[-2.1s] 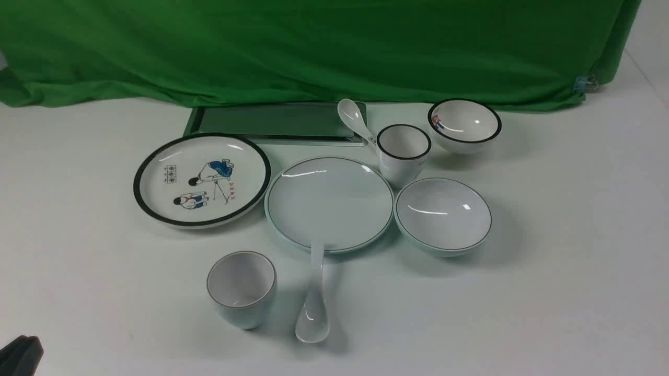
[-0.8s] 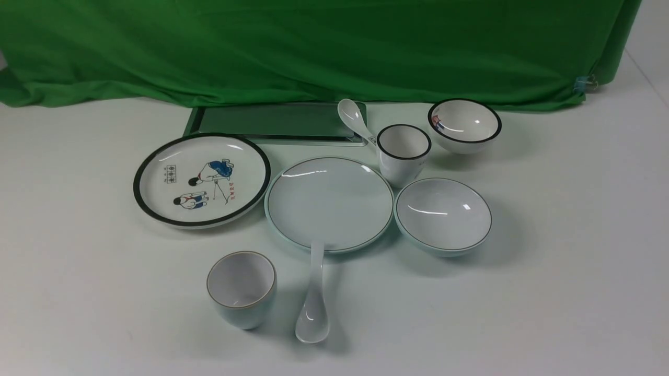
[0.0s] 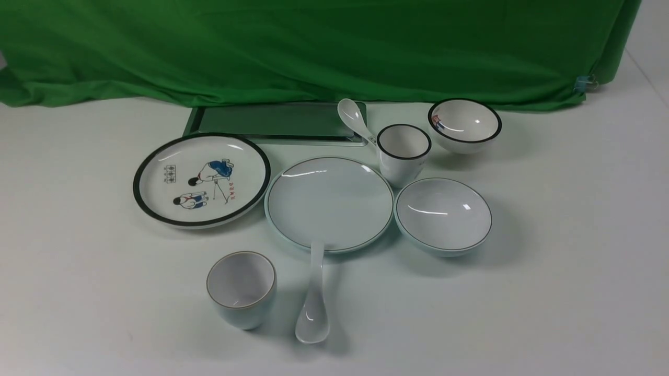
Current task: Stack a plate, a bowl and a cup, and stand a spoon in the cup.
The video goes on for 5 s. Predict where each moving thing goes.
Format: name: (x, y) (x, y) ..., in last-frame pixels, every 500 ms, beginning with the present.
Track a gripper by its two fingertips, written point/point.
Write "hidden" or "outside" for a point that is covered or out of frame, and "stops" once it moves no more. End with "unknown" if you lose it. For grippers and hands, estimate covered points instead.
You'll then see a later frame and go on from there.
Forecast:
pale blue bowl: (443, 217) (443, 217) (443, 217) (438, 223) (400, 212) (362, 200) (324, 188) (326, 190) stops
pale blue cup: (241, 289) (241, 289) (241, 289) (241, 289) (245, 285) (249, 282) (253, 278) (309, 170) (328, 178) stops
pale blue ceramic spoon: (313, 299) (313, 299) (313, 299) (313, 299) (313, 299) (313, 299) (313, 299) (313, 299) (313, 299) (313, 299) (315, 277)
robot's left gripper: outside (199, 254)/(205, 255) (191, 245)/(222, 255) (192, 240)/(224, 250) (204, 246)/(235, 254) (208, 264)/(238, 274) (231, 270)/(233, 271) (300, 155)/(301, 155) (307, 164)/(318, 168) (204, 51)/(227, 61) (69, 82)/(73, 83)
robot's right gripper: outside (541, 258)/(556, 250) (458, 206)/(484, 197) (471, 209)/(477, 206) (388, 170)/(392, 166) (356, 169)/(362, 167) (366, 174)/(389, 162) (396, 197)/(422, 184) (358, 221)/(383, 207) (321, 252)/(356, 234) (306, 285)/(322, 277)

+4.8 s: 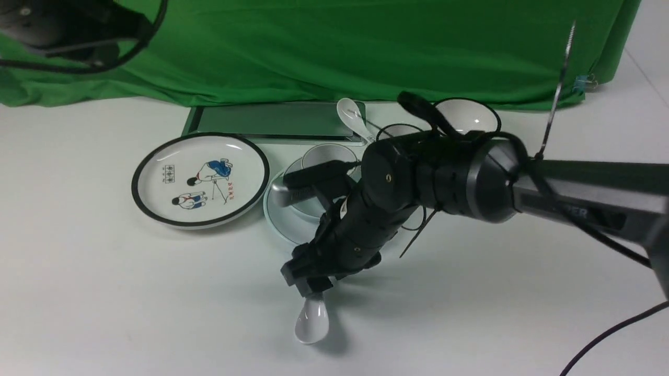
pale blue ceramic spoon: (313, 299) (318, 245) (324, 192) (325, 151) (315, 158) stops
robot's left gripper: (104, 58)/(109, 59) (37, 136)/(42, 137) (43, 125)/(48, 125) (43, 120)/(49, 121) (40, 117)/(48, 118) (39, 117)/(49, 118) (38, 117)/(49, 118) (37, 116)/(50, 119) (37, 116)/(51, 119) outside outside/(12, 342)
robot's right gripper: (300, 285)/(331, 270) (309, 268)/(315, 264) (311, 106)/(318, 102) (309, 143)/(328, 126) (423, 111)/(424, 110) (580, 311)/(581, 310) outside outside outside outside outside

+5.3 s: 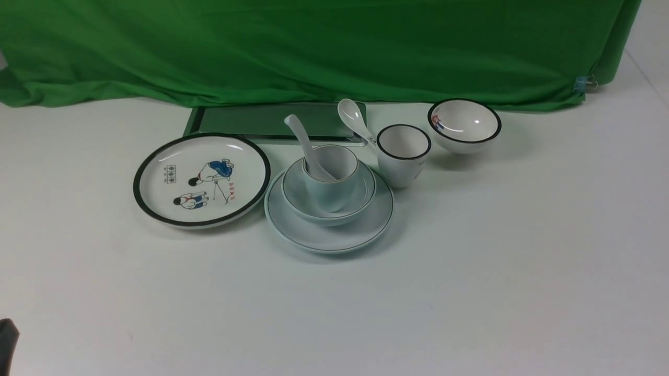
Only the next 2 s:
robot's left gripper: outside/(8, 332) (0, 344)/(21, 343) (12, 346)/(12, 346) stops

